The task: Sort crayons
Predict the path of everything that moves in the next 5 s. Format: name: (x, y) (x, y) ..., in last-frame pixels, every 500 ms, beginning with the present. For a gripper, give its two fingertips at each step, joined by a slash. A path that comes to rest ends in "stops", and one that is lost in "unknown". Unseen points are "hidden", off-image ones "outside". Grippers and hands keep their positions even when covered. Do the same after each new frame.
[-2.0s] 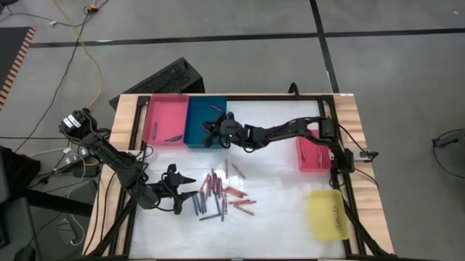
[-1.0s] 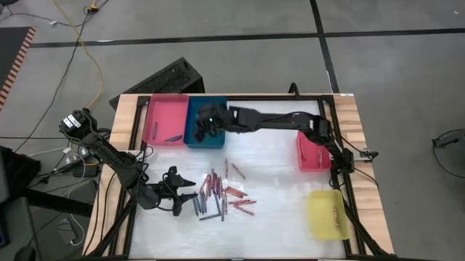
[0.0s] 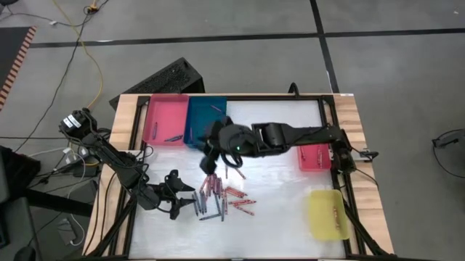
robot's left gripper: (195, 191)/(196, 200) (196, 194)/(196, 204) (199, 202)/(197, 214) (198, 210)/(194, 221) (196, 201)/(193, 211) (192, 199)/(191, 207) (192, 202)/(192, 203) (197, 204)/(197, 205) (202, 204)/(202, 205) (192, 212)/(192, 213) (188, 212)/(188, 213)
robot's right gripper: (193, 145)/(197, 139) (218, 199)/(219, 191) (252, 230)/(253, 222) (249, 229)/(251, 222) (247, 228)/(250, 221) (247, 229)/(249, 222) (245, 229)/(248, 222) (241, 223)/(243, 216) (233, 224)/(236, 217) (210, 218)/(213, 208) (196, 213)/(199, 199)

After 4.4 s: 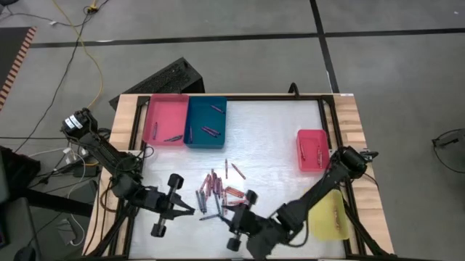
robot's left gripper: (194, 211)/(193, 212) (188, 213)/(188, 214) (187, 212)/(187, 213) (187, 212)/(186, 213) (189, 209)/(189, 210) (191, 207)/(191, 207) (192, 206)/(191, 207) (196, 199)/(195, 201) (191, 193)/(189, 207) (182, 205)/(178, 218) (178, 222)/(172, 234)
robot's right gripper: (218, 215)/(222, 207) (196, 213)/(199, 199) (193, 214)/(196, 200) (192, 212)/(194, 198) (189, 211)/(190, 196) (188, 206)/(189, 193) (188, 203)/(188, 198) (188, 201)/(188, 200) (191, 207)/(191, 206) (205, 184)/(205, 184) (184, 151)/(184, 150)

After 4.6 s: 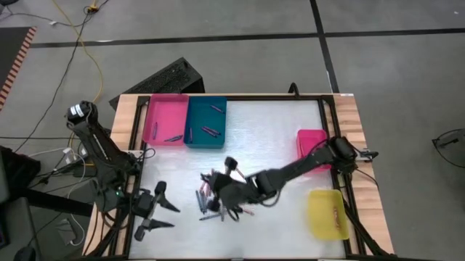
robot's left gripper: (180, 212)/(175, 225) (177, 224)/(172, 236) (175, 226)/(169, 238) (175, 226)/(169, 238) (175, 226)/(169, 238) (180, 208)/(178, 219) (187, 198)/(186, 209) stops
robot's right gripper: (203, 176)/(203, 176) (183, 148)/(183, 148) (174, 137)/(174, 137) (180, 130)/(180, 130) (178, 135)/(181, 130) (207, 125)/(210, 119) (257, 142)/(261, 136) (263, 179)/(266, 173) (243, 175)/(247, 170) (237, 174)/(240, 169) (238, 174)/(241, 170)

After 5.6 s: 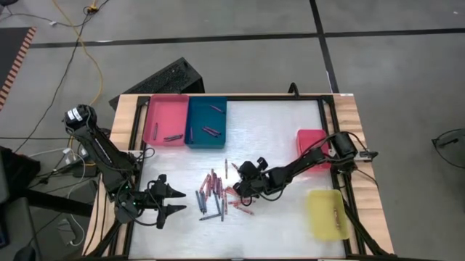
orange crayon: (238, 170) (245, 183) hidden hidden hidden hidden hidden hidden hidden hidden (331, 211)
robot's right gripper: (240, 173)/(240, 173) (241, 178)/(241, 178) (271, 208)/(272, 208) (310, 229)/(310, 229) (338, 221)/(339, 221) (325, 203)/(325, 203) (322, 212)/(322, 212) (324, 216)/(328, 214) (331, 227)/(335, 223) (295, 230)/(298, 225) (248, 225)/(248, 219)

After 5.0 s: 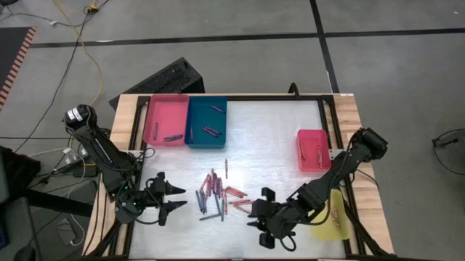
robot's right gripper: (248, 225)/(248, 219) (241, 215)/(242, 209) (241, 213)/(242, 207) (240, 211)/(242, 205) (242, 210)/(243, 205) (243, 209)/(244, 207) (243, 209)/(243, 209) (241, 213)/(241, 212) (267, 239)/(267, 238) (302, 251)/(302, 251) (322, 256)/(322, 256)

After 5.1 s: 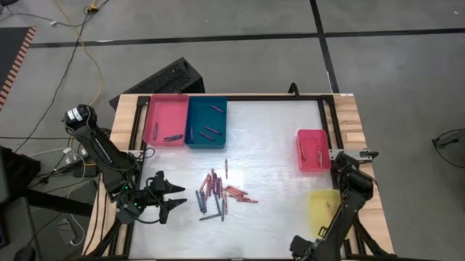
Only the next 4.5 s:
robot's right gripper: (322, 256)/(322, 255) (312, 246)/(312, 246) (321, 207)/(322, 207) (330, 204)/(331, 203) (326, 208)/(327, 208) (328, 211)/(329, 210) (326, 211)/(329, 210) (328, 212)/(332, 211) (283, 212)/(285, 209) (257, 203)/(259, 200)

